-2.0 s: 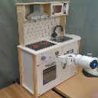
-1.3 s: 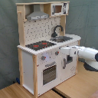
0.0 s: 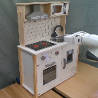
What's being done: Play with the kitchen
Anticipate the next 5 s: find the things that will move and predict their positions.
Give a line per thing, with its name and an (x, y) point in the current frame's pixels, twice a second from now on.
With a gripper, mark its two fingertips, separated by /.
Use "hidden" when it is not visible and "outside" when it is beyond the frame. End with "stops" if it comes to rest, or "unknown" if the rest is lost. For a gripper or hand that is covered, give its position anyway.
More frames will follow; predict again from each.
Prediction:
gripper: (64, 35)/(71, 33) (66, 29)/(73, 28) (65, 26)/(72, 24) (64, 22)/(71, 21) (63, 20)/(70, 19) (61, 18)/(67, 17) (58, 16)/(65, 16) (56, 15)/(62, 14) (53, 16)/(60, 15) (51, 14)/(57, 13) (50, 13)/(56, 12)

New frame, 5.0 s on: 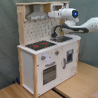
white toy microwave door: (59, 9) (59, 9) (59, 9) (60, 9) (61, 9) (62, 9) (62, 9) (63, 10) (64, 10) (63, 10) (62, 9)
gripper: (50, 13)/(56, 12) (53, 13)/(53, 13) (53, 13)/(53, 13) (55, 13)/(55, 13) (56, 14)/(56, 14) (58, 14)/(58, 14) (59, 14)/(59, 14) (61, 14)/(61, 14) (62, 14)/(62, 14) (59, 14)/(64, 14) (60, 11)/(64, 10)

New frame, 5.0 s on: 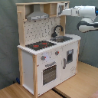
gripper: (60, 11)/(64, 10) (61, 9)/(65, 9) (61, 7)/(64, 9) (60, 6)/(64, 9) (60, 5)/(63, 8) (59, 6)/(62, 9) (58, 6)/(61, 11) (56, 7)/(59, 12) (55, 8)/(57, 13) (54, 8)/(56, 13) (53, 7)/(55, 13)

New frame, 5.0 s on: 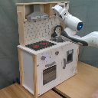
gripper: (53, 7)/(55, 13) (52, 6)/(54, 13) (52, 5)/(54, 12) (53, 3)/(54, 11) (54, 3)/(55, 12) (55, 5)/(56, 14) (55, 7)/(56, 16) (55, 7)/(56, 16) (56, 7)/(56, 17) (57, 7)/(57, 16) (57, 7)/(57, 16)

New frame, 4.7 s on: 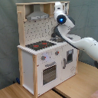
white toy microwave door: (62, 9) (62, 9) (62, 9) (62, 9) (62, 9) (63, 10) (63, 10) (64, 10) (65, 10) (65, 10) (66, 10)
gripper: (57, 7)/(57, 16) (57, 6)/(57, 16) (57, 6)/(57, 15) (55, 6)/(55, 15) (53, 6)/(53, 14) (54, 8)/(54, 13) (56, 10)/(56, 10) (60, 10)/(60, 10) (62, 10)/(62, 10) (63, 10)/(63, 10) (63, 9)/(63, 9)

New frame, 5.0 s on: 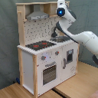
white toy microwave door: (66, 10) hidden hidden hidden hidden hidden (70, 10) stops
gripper: (63, 9)/(63, 9) (65, 10)/(65, 10) (66, 10)/(66, 10) (68, 10)/(68, 10) (69, 11)/(69, 11) (67, 7)/(69, 15) (61, 9)/(63, 17) (56, 13)/(58, 21) (55, 17)/(56, 26) (56, 21)/(57, 29) (56, 26)/(58, 33)

